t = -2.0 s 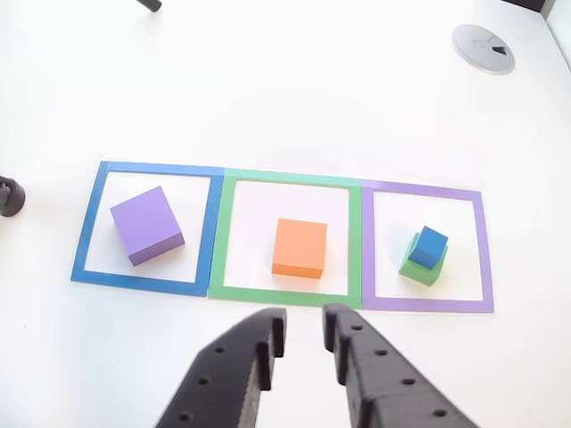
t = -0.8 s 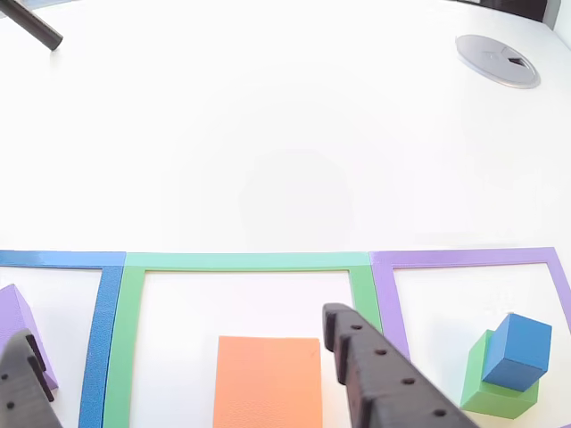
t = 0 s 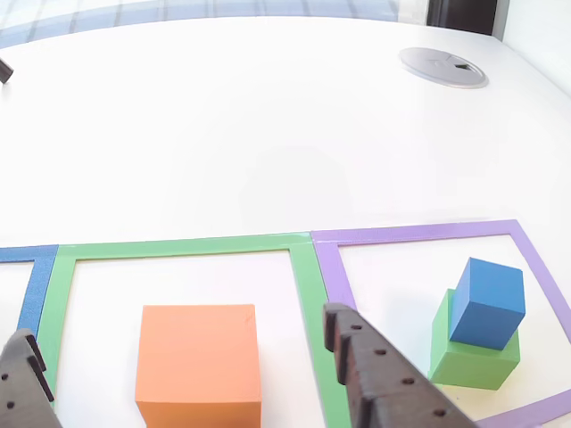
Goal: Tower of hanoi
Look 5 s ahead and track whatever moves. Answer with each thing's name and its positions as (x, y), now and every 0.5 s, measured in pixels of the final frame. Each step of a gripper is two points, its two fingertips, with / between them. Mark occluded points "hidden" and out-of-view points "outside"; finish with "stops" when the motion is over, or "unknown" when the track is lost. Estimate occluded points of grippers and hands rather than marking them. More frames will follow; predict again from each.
orange cube: (198, 373) (189, 341) (183, 360) (186, 357) (195, 340) (222, 331) (247, 325) stops
small blue cube: (487, 303) (517, 268) (532, 281) (545, 278) (557, 263) (565, 258) (564, 267) (534, 328) (511, 375) (516, 363) (522, 351)
green cube: (475, 340) (500, 311) (513, 326) (524, 324) (534, 310) (546, 305) (549, 311) (517, 358) (493, 392) (501, 378) (509, 364)
black robot gripper: (27, 331)/(331, 306) (27, 331)/(331, 306) (27, 331)/(331, 306) (42, 327)/(331, 306) (66, 320)/(331, 306) (113, 313)/(332, 306) (154, 308)/(334, 306) stops

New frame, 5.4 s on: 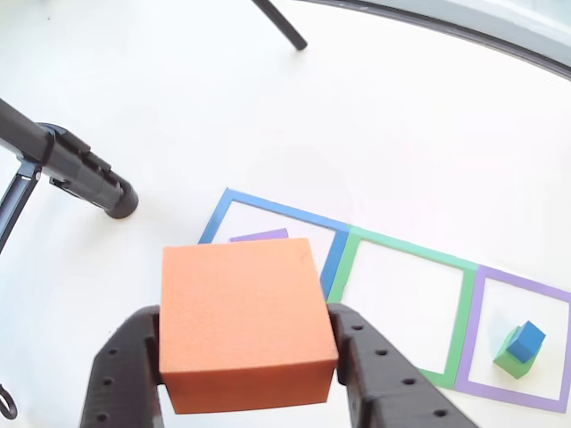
orange cube: (247, 325) (247, 325) (247, 325) (247, 325) (247, 325) (247, 323) (246, 317) (200, 315) (168, 292) (74, 223) (27, 262)
small blue cube: (526, 342) hidden hidden hidden hidden hidden hidden hidden (569, 401) (408, 234) (314, 208)
green cube: (516, 353) (569, 425) hidden hidden hidden hidden hidden hidden (555, 409) (401, 245) (315, 220)
black robot gripper: (154, 308)/(334, 306) (154, 308)/(334, 306) (154, 308)/(334, 306) (154, 308)/(334, 306) (154, 308)/(334, 306) (147, 308)/(334, 306) (110, 312)/(334, 306) (136, 313)/(331, 306) (259, 308)/(331, 306) (278, 310)/(331, 306) (278, 310)/(331, 306)

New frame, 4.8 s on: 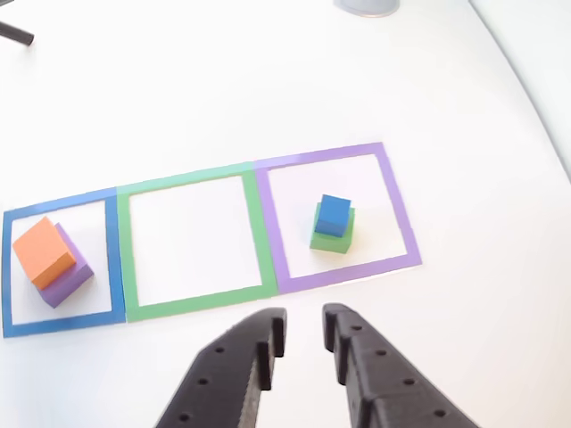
orange cube: (44, 253) (2, 276) hidden hidden hidden hidden hidden hidden hidden (23, 302) (80, 248)
small blue cube: (333, 216) (285, 195) (239, 264) (222, 352) (219, 363) (229, 339) (260, 339) (274, 338) (280, 338) stops
green cube: (333, 228) (287, 208) (248, 279) (236, 373) (236, 391) (246, 375) (271, 376) (287, 376) (315, 322) (354, 267) (397, 262)
black robot gripper: (278, 310)/(331, 306) (278, 310)/(331, 306) (114, 312)/(331, 306) (69, 319)/(331, 306) (69, 319)/(331, 306) (93, 314)/(331, 306) (178, 307)/(331, 306) (213, 307)/(332, 306) (227, 307)/(333, 306) stops

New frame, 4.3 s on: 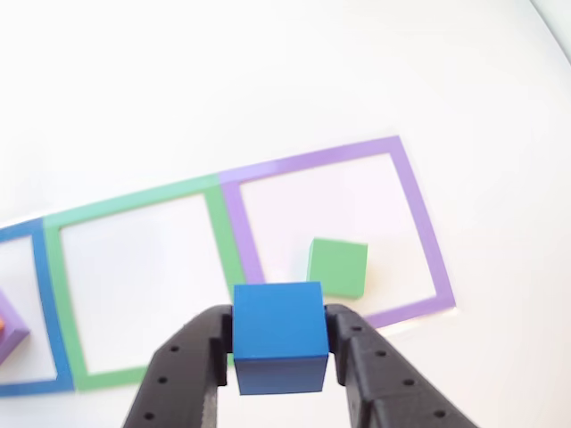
orange cube: (0, 324) (57, 269) (114, 215) (54, 239) (0, 266) hidden hidden hidden (4, 342) (54, 300) (8, 318)
small blue cube: (280, 338) (280, 338) (280, 338) (280, 338) (280, 338) (280, 338) (266, 340) (260, 342) (236, 370) (211, 293) (149, 285)
green cube: (337, 268) (380, 264) (422, 259) (484, 297) (536, 337) (562, 357) (569, 350) (567, 353) (456, 370) (355, 292) (285, 260)
black robot gripper: (227, 307)/(333, 306) (227, 307)/(333, 306) (227, 307)/(333, 307) (227, 307)/(333, 306) (227, 307)/(333, 306) (227, 307)/(333, 306) (202, 306)/(331, 306) (135, 309)/(331, 306) (275, 310)/(331, 306) stops

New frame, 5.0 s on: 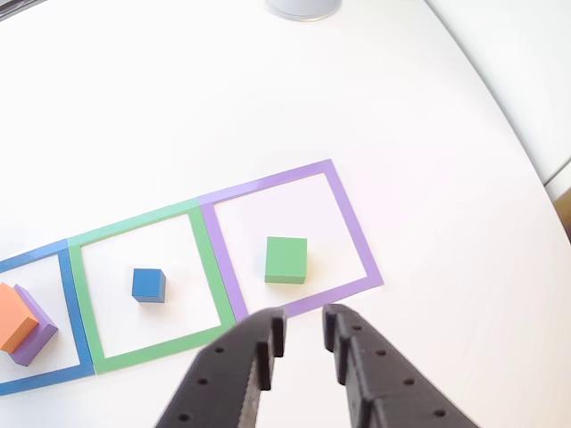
orange cube: (8, 318) hidden hidden hidden hidden hidden hidden hidden hidden (56, 270) (113, 264)
small blue cube: (149, 285) hidden hidden hidden hidden hidden hidden hidden (69, 417) (181, 312) (278, 285)
green cube: (285, 260) (240, 298) (195, 337) (186, 323) (200, 318) (224, 327) (237, 326) (250, 324) (263, 323) stops
black robot gripper: (278, 310)/(331, 306) (194, 312)/(331, 306) (109, 314)/(331, 306) (81, 317)/(331, 306) (83, 316)/(331, 306) (95, 315)/(331, 306) (127, 312)/(332, 306) (159, 309)/(333, 306) (191, 307)/(334, 306) stops

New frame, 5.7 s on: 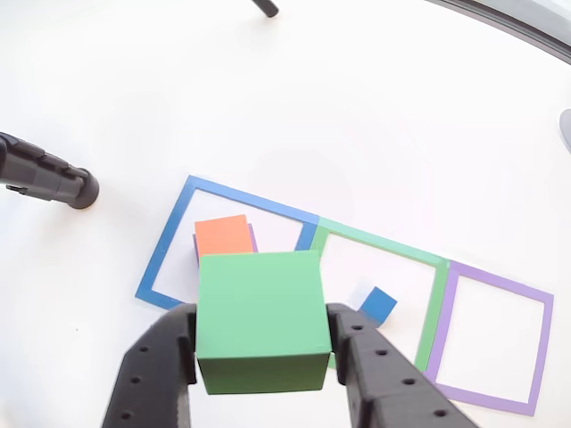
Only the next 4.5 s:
orange cube: (225, 248) (229, 313) (239, 371) (253, 376) (264, 372) (250, 361) (222, 349) (193, 338) (153, 203) (95, 201)
small blue cube: (377, 308) (438, 390) hidden hidden hidden hidden hidden (437, 421) (329, 243) (269, 215)
green cube: (263, 323) (263, 323) (263, 323) (263, 323) (263, 323) (247, 322) (220, 320) (193, 317) (149, 185) (87, 184)
black robot gripper: (191, 307)/(334, 306) (191, 307)/(334, 306) (191, 307)/(334, 306) (191, 307)/(334, 306) (191, 307)/(334, 306) (205, 307)/(333, 306) (229, 307)/(332, 306) (253, 308)/(331, 306) (278, 310)/(331, 306) (278, 310)/(331, 306)

